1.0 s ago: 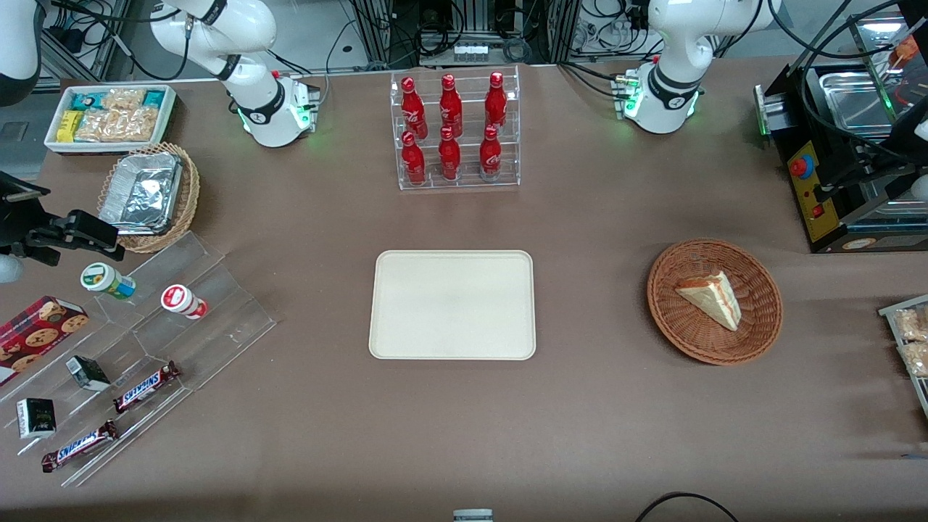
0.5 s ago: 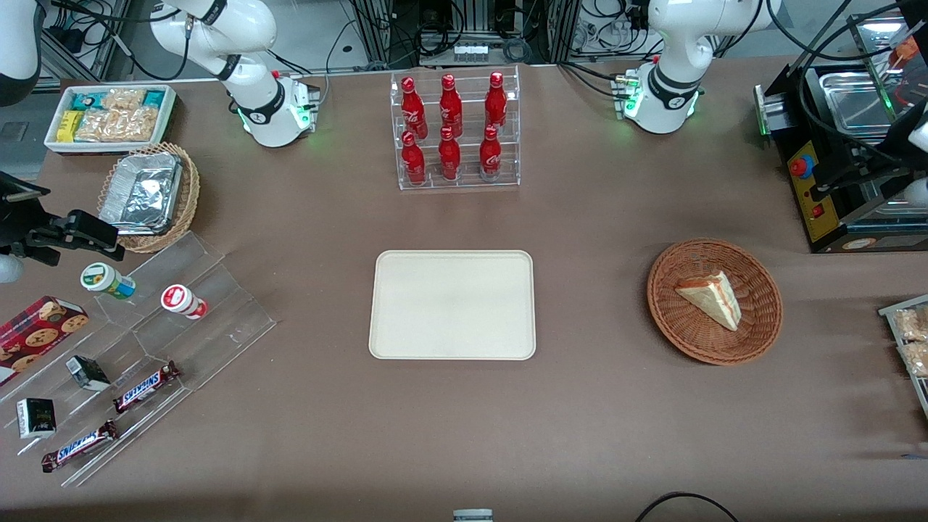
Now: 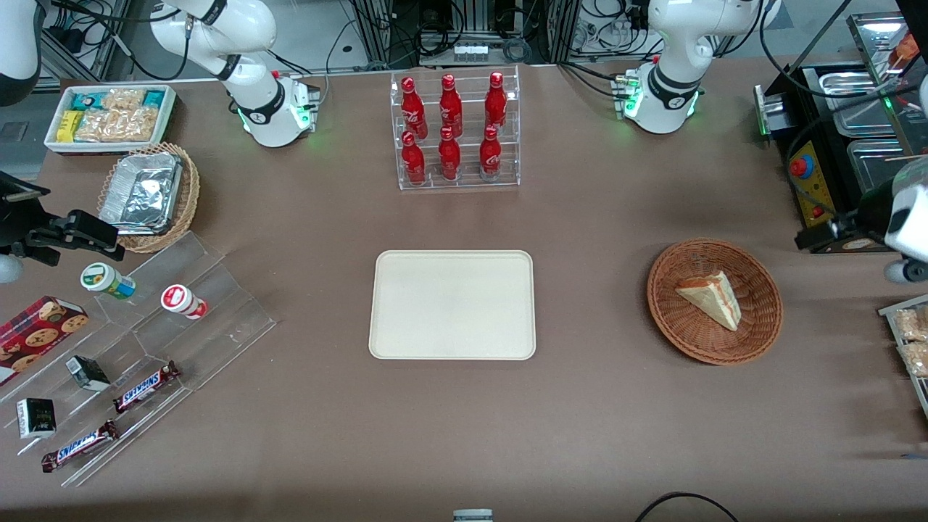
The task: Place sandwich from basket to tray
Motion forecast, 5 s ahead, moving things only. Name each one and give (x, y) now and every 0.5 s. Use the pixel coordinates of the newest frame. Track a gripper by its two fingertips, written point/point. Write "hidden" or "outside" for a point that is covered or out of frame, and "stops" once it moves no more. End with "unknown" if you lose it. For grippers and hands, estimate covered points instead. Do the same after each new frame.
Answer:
triangular sandwich: (712, 299) (712, 299) (712, 299) (712, 299) (712, 299) (712, 300) (690, 293) (664, 284) (588, 294) (527, 297) (504, 300)
gripper: (800, 245)/(851, 228) (771, 288)/(801, 256) (739, 299)/(761, 268) (721, 303)/(740, 273) (709, 301)/(729, 272) (710, 296)/(721, 279) (714, 285)/(718, 279) (677, 269)/(683, 265) (579, 272)/(586, 270) (519, 272)/(526, 271) (502, 282)/(509, 282)

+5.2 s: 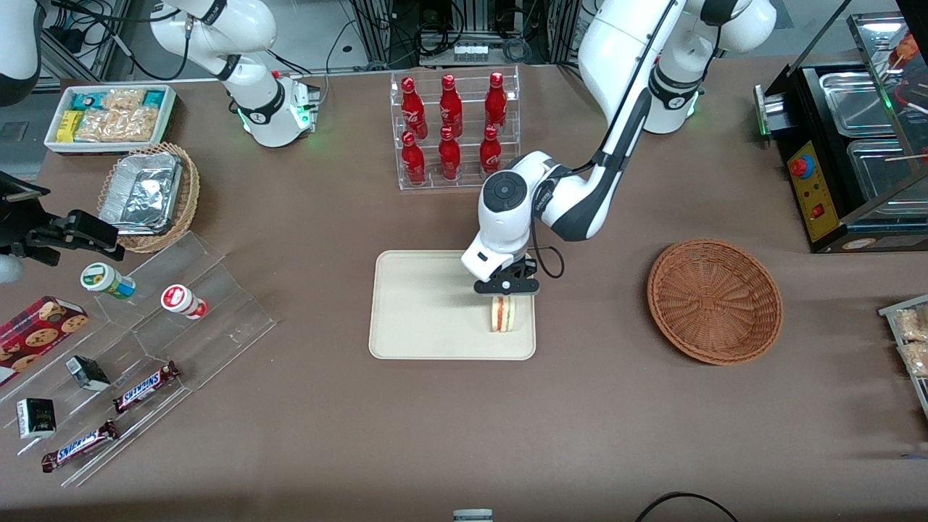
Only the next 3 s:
gripper: (502, 285)/(509, 285) (494, 287)/(516, 286) (491, 280)/(532, 277) (535, 260)/(581, 251) (613, 253)/(664, 239) (713, 234)/(767, 220) (781, 217)/(837, 207)

